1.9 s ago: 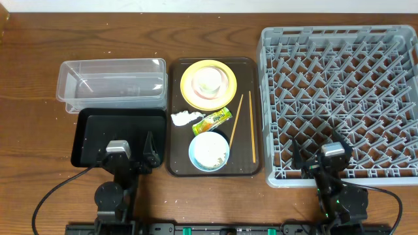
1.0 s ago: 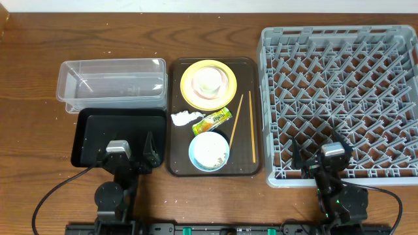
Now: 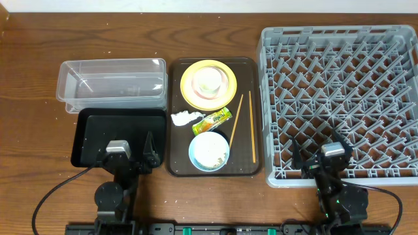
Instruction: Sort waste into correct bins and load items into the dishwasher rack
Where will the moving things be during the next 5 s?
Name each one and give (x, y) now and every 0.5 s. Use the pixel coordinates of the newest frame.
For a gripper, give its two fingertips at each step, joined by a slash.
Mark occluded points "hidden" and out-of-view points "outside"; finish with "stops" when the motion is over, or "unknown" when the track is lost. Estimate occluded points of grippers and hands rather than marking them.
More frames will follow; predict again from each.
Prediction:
robot's left gripper: (117, 134)/(150, 133) (117, 134)/(150, 133) (117, 134)/(150, 133) (117, 134)/(150, 133) (117, 134)/(150, 133) (117, 134)/(150, 133) (117, 134)/(150, 133) (119, 133)/(151, 133) (128, 132)/(160, 136) (119, 124)/(156, 131) (136, 114)/(162, 112)

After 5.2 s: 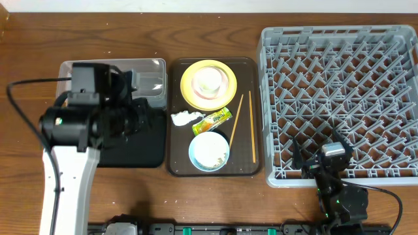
robot's left gripper: (154, 114)/(156, 114) (171, 108)/(175, 107) (169, 109)/(179, 108) (173, 109)/(184, 108) (175, 110)/(188, 110) (174, 118)/(188, 118) (182, 117)/(196, 118) (183, 118)/(196, 119) (183, 117)/(193, 117) (184, 116)/(192, 117) (180, 112)/(180, 112)

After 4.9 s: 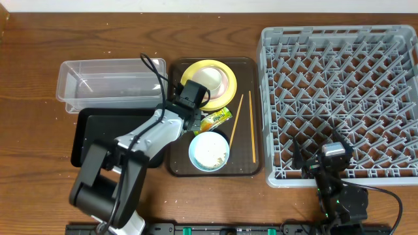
crumpled white napkin: hidden hidden (135, 64) (139, 71) (145, 84) (148, 93) (144, 81) (141, 78) (139, 81) hidden (138, 82)
robot's left gripper: (183, 117)/(183, 117) (158, 83)/(159, 83) (132, 79)/(133, 79) (137, 70)/(137, 70) (145, 89)/(145, 89) (148, 97)/(149, 97) (145, 86)/(147, 86) (128, 81)/(139, 79) (128, 71)/(143, 69) (181, 99)/(198, 101) (207, 116)/(221, 121)

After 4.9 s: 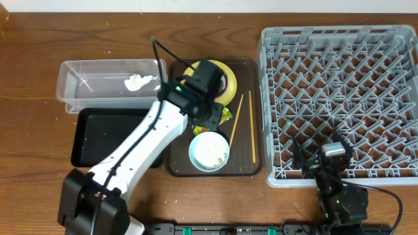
light blue bowl: (209, 151) (209, 151) (209, 151) (209, 151) (209, 151) (204, 154) (192, 157) stops
robot's left gripper: (204, 115)/(218, 119) (213, 117)/(225, 121) (209, 128)/(212, 129) (200, 141)/(202, 141) (193, 151)/(195, 152) (192, 157)/(194, 158) (175, 158)/(177, 158) (196, 120)/(209, 123) (211, 122)/(222, 128) (212, 130)/(220, 134) (215, 132)/(216, 132)

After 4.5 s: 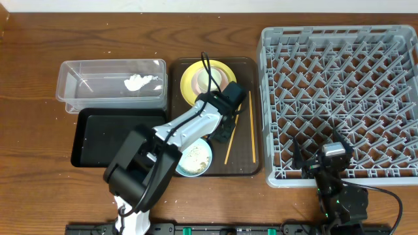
yellow-green snack wrapper: hidden hidden hidden (124, 55) (129, 78) (132, 93) stops
robot's left gripper: (212, 130)/(220, 134) (215, 132)/(216, 132) (186, 86)/(187, 86) (125, 66)/(126, 66) (124, 70)/(125, 69) (128, 75)/(135, 64) (138, 116)/(139, 115) (165, 140)/(166, 139) (197, 150)/(206, 151) (208, 153)/(217, 156) (207, 156)/(216, 158)

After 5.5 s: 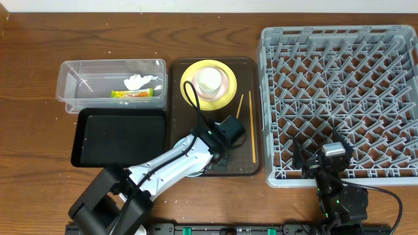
light blue bowl: (191, 156) (191, 156) (191, 153) (193, 148) (195, 144) (195, 142) (187, 128) (148, 123) (127, 119) stops
robot's left gripper: (207, 159)/(214, 161) (210, 159)/(211, 159) (209, 157)/(210, 157) (211, 153)/(212, 153) (214, 148)/(215, 149) (214, 147)/(215, 148) (205, 131)/(206, 131) (161, 113)/(162, 113) (127, 109)/(128, 109) (121, 111)/(121, 111) (124, 111)/(124, 111)

